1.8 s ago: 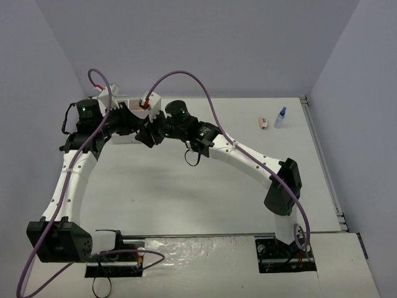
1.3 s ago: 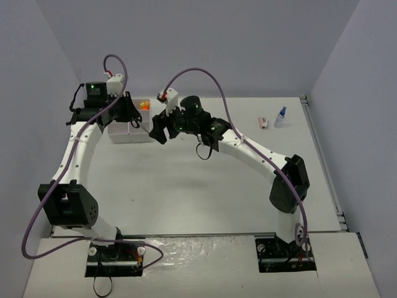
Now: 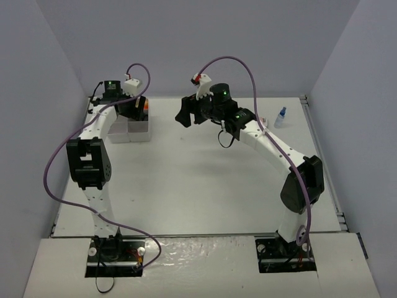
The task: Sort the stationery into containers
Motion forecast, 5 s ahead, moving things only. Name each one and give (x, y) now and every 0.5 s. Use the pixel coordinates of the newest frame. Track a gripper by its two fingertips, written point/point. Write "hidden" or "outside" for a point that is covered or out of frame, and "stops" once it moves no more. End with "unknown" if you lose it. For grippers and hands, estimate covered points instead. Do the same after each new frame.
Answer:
robot's left gripper: (129, 111)/(143, 115) (122, 85)/(139, 90) (125, 93)/(142, 97) (125, 101)/(141, 105) (122, 102)/(139, 106) (122, 102)/(139, 107) (122, 103)/(139, 107) (130, 103)/(145, 109) (153, 102)/(164, 125) (152, 102)/(162, 128) (157, 110)/(161, 120)
robot's right gripper: (177, 118)/(190, 111) (209, 110)/(226, 109) (259, 91)/(279, 97) (285, 98)/(304, 106) (279, 108)/(297, 114) (273, 113)/(289, 117) (277, 118)/(283, 119) (277, 111)/(284, 112) (191, 99)/(198, 95) (151, 120)/(156, 115) (148, 119)/(154, 114)

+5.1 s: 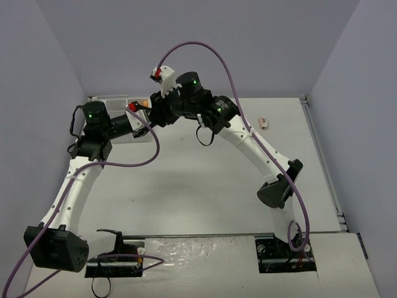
clear bottle with blue cap: hidden hidden (150, 109) (119, 98) (87, 86) (100, 106) (108, 111) (114, 115) (115, 114) stops
robot's left gripper: (157, 111)/(161, 120) (157, 111)/(160, 119) (147, 112)/(153, 118) (107, 108)/(114, 109) (82, 92)/(90, 93) (104, 120)/(111, 121) (106, 115)/(113, 116) (114, 119)/(120, 121) (116, 117)/(122, 119) stops
robot's right gripper: (148, 119)/(154, 114) (152, 116)/(160, 111) (167, 97)/(179, 92) (174, 97)/(186, 92) (170, 104)/(182, 101) (162, 138)/(174, 131) (170, 131)/(183, 123) (173, 130)/(187, 122) stops

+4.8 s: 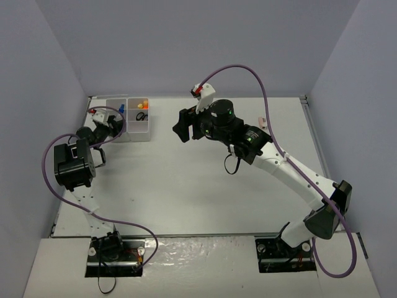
clear bottle with blue cap: (119, 114) (117, 113) (114, 110) (108, 104) (103, 99) (109, 103) (114, 107) (119, 110) (127, 116) (151, 114) (144, 122)
robot's left gripper: (115, 116)/(125, 120) (117, 117)/(122, 119) (113, 113)/(119, 114) (102, 91)/(109, 93) (105, 99)/(112, 103) (114, 107)/(121, 111) (116, 108)/(122, 112) (116, 108)/(122, 112) (121, 113)/(135, 128) (127, 118)/(137, 138) (116, 100)/(125, 111)
robot's right gripper: (173, 128)/(188, 120) (175, 130)/(190, 122) (175, 129)/(190, 121) (153, 114)/(168, 105) (120, 115)/(132, 106) (110, 104)/(121, 94) (107, 110)/(118, 101) (105, 109)/(111, 105) (116, 116)/(122, 110) (142, 113)/(149, 107) (142, 123)/(147, 116)

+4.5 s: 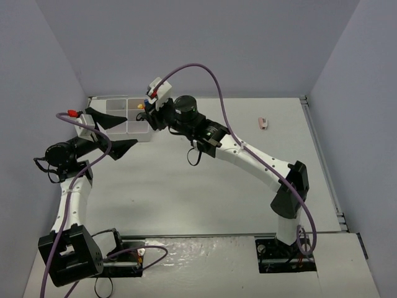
clear bottle with blue cap: (151, 114) (144, 122) (139, 129) (136, 129) (133, 129) (133, 129) (132, 129) hidden hidden (108, 113) hidden
robot's left gripper: (127, 118)/(137, 138) (116, 100)/(125, 111) (121, 102)/(130, 111) (124, 107)/(133, 114) (128, 110)/(133, 115) (130, 112)/(132, 114) (124, 113)/(127, 114) (113, 111)/(117, 111) (106, 100)/(110, 101) (106, 103)/(110, 103) (108, 106)/(111, 107)
robot's right gripper: (142, 113)/(149, 107) (142, 123)/(147, 116) (129, 128)/(134, 121) (123, 129)/(128, 122) (123, 129)/(128, 122) (123, 129)/(129, 120) (122, 135)/(139, 114) (162, 136)/(181, 119) (184, 138)/(204, 125) (199, 126)/(220, 119) (202, 123)/(223, 116)

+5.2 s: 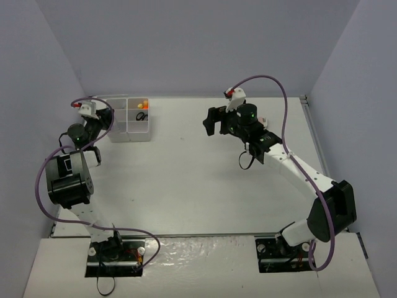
small pink stapler: (263, 123) (263, 123) (263, 123) (263, 123) (263, 123) (259, 123) (248, 121) (198, 115) (161, 122) (148, 126) (143, 124)
robot's left gripper: (109, 109)/(112, 109) (105, 111)/(117, 113) (102, 113)/(117, 114) (100, 105)/(115, 105) (105, 112)/(119, 113) (105, 111)/(119, 112) (110, 112)/(124, 114) (125, 108)/(137, 111) (133, 119)/(143, 120) (133, 123)/(144, 120) (133, 122)/(142, 120)
robot's right gripper: (205, 122)/(226, 116) (261, 116)/(267, 118) (268, 112)/(275, 115) (267, 117)/(272, 119) (266, 119)/(269, 120) (266, 123)/(268, 123) (260, 120)/(262, 120) (200, 107)/(202, 107) (163, 114)/(165, 113) (149, 117)/(152, 116) (145, 114)/(147, 114)

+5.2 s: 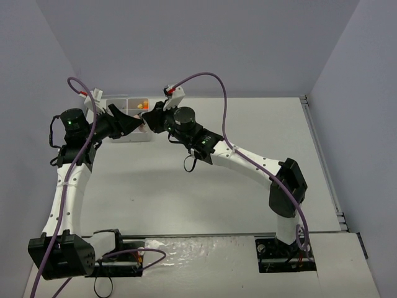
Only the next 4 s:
small pink stapler: (141, 124) (140, 125) (134, 119) (138, 116) (141, 120) (140, 124) (140, 126) (141, 128) (141, 130)
robot's left gripper: (134, 122)/(141, 120) (135, 122)/(139, 121) (127, 116)/(131, 116) (135, 113)/(138, 116) (139, 118)/(141, 122) (138, 121)/(140, 125) (130, 110)/(143, 124) (93, 104)/(118, 119) (91, 178)/(115, 188)
robot's right gripper: (143, 115)/(146, 114) (141, 118)/(143, 117) (157, 115)/(170, 113) (176, 117)/(192, 111) (185, 124)/(202, 119) (190, 125)/(208, 119) (200, 122)/(220, 117) (235, 123)/(259, 125) (249, 141)/(274, 146)

